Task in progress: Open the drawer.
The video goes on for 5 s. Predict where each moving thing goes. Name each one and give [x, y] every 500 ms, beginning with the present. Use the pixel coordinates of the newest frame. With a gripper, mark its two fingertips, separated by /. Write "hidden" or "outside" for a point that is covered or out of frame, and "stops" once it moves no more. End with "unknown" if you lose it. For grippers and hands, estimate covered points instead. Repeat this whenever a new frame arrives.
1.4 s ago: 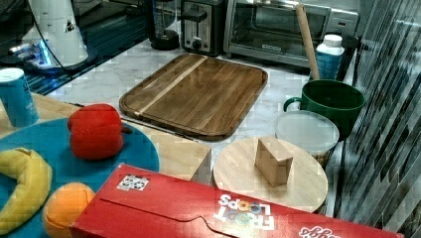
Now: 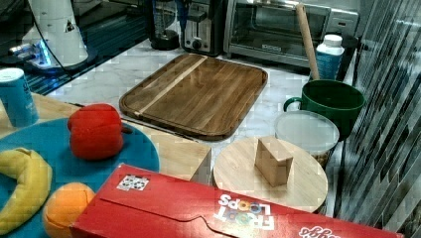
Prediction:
wooden drawer with black handle: [113, 149] [113, 149] [113, 149] [113, 149] [113, 149] [113, 149] [113, 149] [113, 149] [113, 149] [113, 149] [119, 142]
black robot gripper: [182, 29]/[187, 14] [163, 51]/[177, 35] [145, 73]/[167, 55] [130, 93]/[159, 73] [132, 105]/[161, 84] [133, 116]/[163, 95] [125, 122]/[155, 106] [124, 124]/[156, 111] [123, 126]/[156, 117] [124, 126]/[161, 121] [135, 120]/[174, 117]

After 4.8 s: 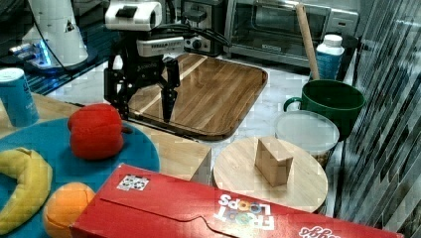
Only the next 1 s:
wooden drawer with black handle: [113, 149] [129, 133] [138, 124]
black robot gripper: [125, 126]/[166, 122] [150, 112]/[185, 109] [165, 103]/[195, 101]

